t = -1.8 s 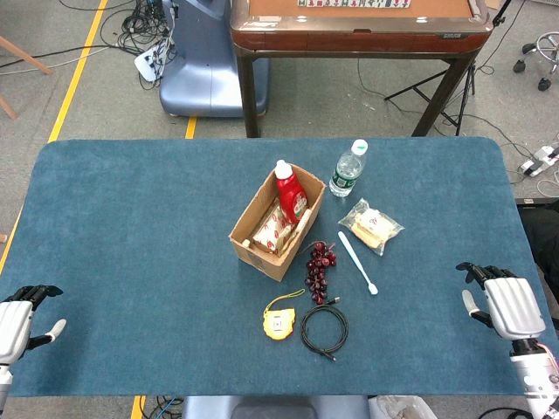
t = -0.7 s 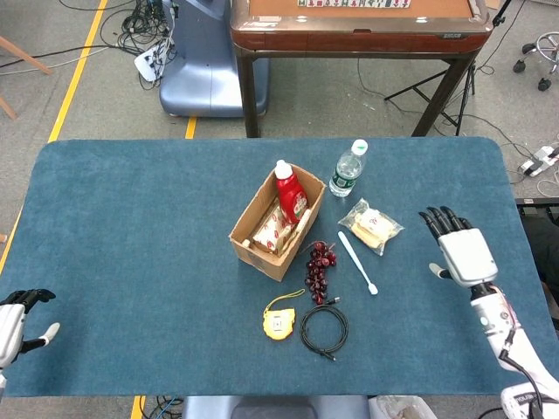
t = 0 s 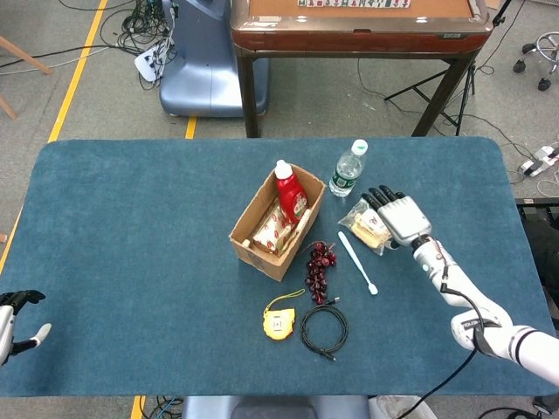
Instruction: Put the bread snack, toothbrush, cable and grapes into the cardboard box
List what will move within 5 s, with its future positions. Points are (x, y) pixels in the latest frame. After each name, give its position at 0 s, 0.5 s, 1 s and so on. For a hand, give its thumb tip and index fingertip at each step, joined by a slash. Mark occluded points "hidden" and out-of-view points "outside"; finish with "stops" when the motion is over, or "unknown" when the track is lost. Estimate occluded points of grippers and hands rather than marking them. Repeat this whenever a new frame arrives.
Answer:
bread snack in clear wrapper: (371, 227) (371, 227) (371, 228) (375, 229) (376, 229) (355, 208) (309, 200) (277, 223) (274, 235) stops
right robot hand: (384, 244)/(362, 196) (380, 249)/(355, 204) (377, 254)/(352, 211) (380, 251)/(357, 213) (382, 247)/(360, 212) (364, 231)/(340, 187) (319, 225)/(294, 178) (278, 228)/(252, 175) (285, 231)/(254, 178) (340, 248)/(312, 210) (377, 263)/(352, 234)

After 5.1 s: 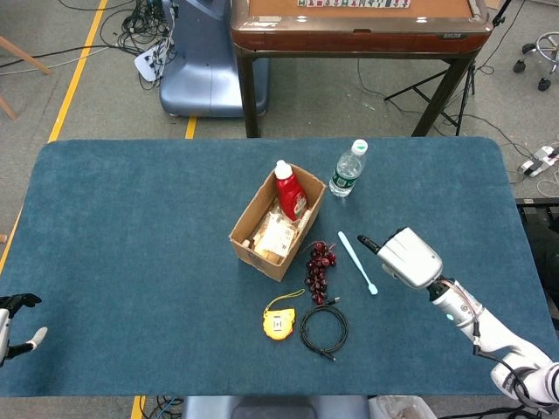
light blue toothbrush: (358, 263) (358, 263) (358, 263) (358, 263) (355, 264) (352, 266) (351, 266) (351, 266) (346, 267) stops
right robot hand: (383, 266)/(359, 238) (391, 280)/(367, 252) (389, 282)/(367, 254) (383, 285)/(360, 258) (374, 289)/(354, 263) (366, 293)/(347, 268) (361, 293)/(344, 268) (371, 293)/(350, 266) (363, 295)/(341, 267) (358, 294)/(336, 265) (363, 286)/(341, 260)

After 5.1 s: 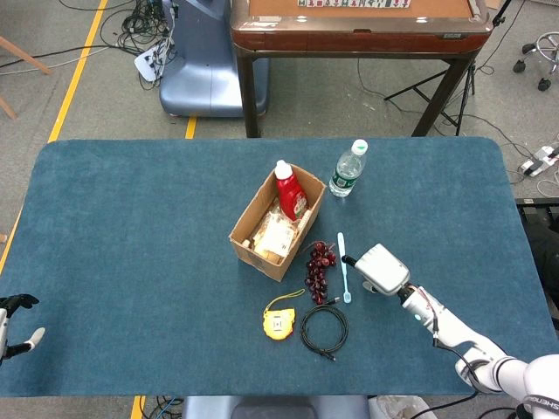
light blue toothbrush: (344, 267) (344, 267) (344, 267) (344, 267) (348, 269) (359, 271) stops
right robot hand: (364, 284)/(342, 258) (360, 277)/(341, 258) (358, 275)/(339, 255) (355, 274)/(337, 254) (361, 275)/(343, 255) (374, 277)/(355, 256) (374, 279)/(353, 254) (368, 281)/(347, 260) (362, 280)/(343, 265) stops

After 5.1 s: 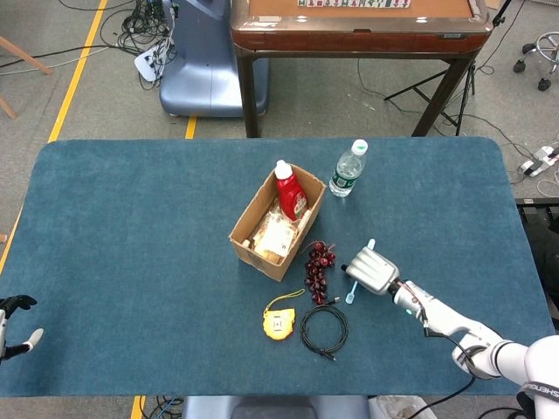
light blue toothbrush: (361, 271) (362, 271) (363, 266) (360, 255) (341, 233) (307, 221) (278, 222) (266, 222) stops
right robot hand: (360, 278)/(343, 267) (360, 277)/(345, 267) (361, 271)/(346, 261) (358, 261)/(342, 251) (340, 241)/(324, 230) (309, 229)/(291, 214) (294, 229)/(271, 204) (303, 252)/(275, 224) (339, 294)/(316, 274) (352, 323)/(331, 307) (353, 337)/(333, 324)

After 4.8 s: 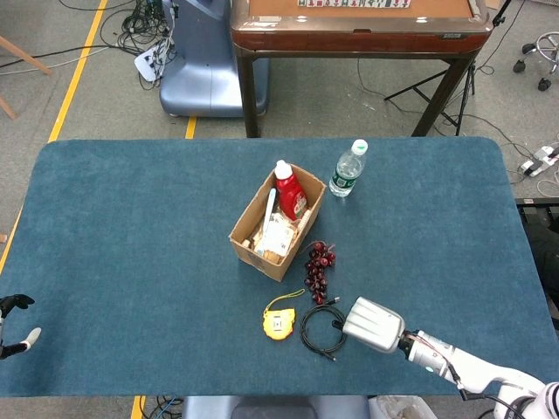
coiled black cable: (324, 329) (324, 329) (324, 329) (324, 329) (324, 329) (323, 328) (322, 327) (321, 325) (317, 314) (308, 297) (301, 267)
left robot hand: (39, 329)/(34, 302) (37, 331)/(31, 304) (29, 336)/(23, 309) (26, 338)/(19, 311) (25, 338)/(19, 311) (25, 337)/(19, 310) (28, 334)/(21, 308) stops
right robot hand: (353, 337)/(334, 324) (352, 337)/(333, 325) (347, 337)/(329, 324) (342, 337)/(324, 326) (341, 334)/(324, 326) (339, 333)/(326, 327) (341, 334)/(327, 328) (341, 333)/(328, 324) (338, 325)/(324, 314) (334, 310)/(321, 299) (329, 281)/(315, 271)

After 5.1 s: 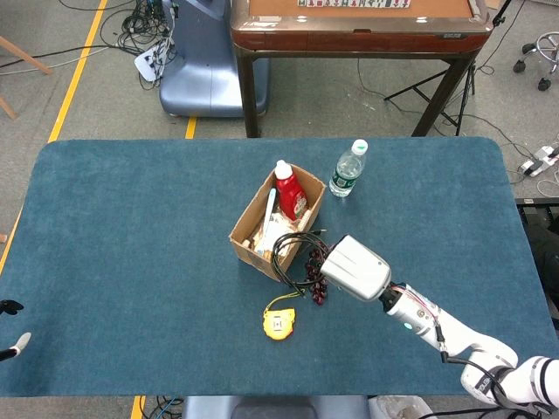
coiled black cable: (300, 260) (295, 227) (297, 209) (290, 216) stops
bunch of dark red grapes: (319, 271) (319, 271) (319, 271) (319, 271) (319, 271) (319, 271) (319, 271) (319, 271) (320, 272) (321, 275) (326, 281)
right robot hand: (328, 274)/(314, 264) (320, 242)/(305, 227) (319, 225)/(302, 204) (322, 231)/(303, 201) (339, 266)/(318, 242) (343, 280)/(319, 255) (334, 281)/(310, 254) (325, 278)/(302, 259) (325, 276)/(304, 259) (326, 275)/(308, 261) (328, 275)/(315, 264)

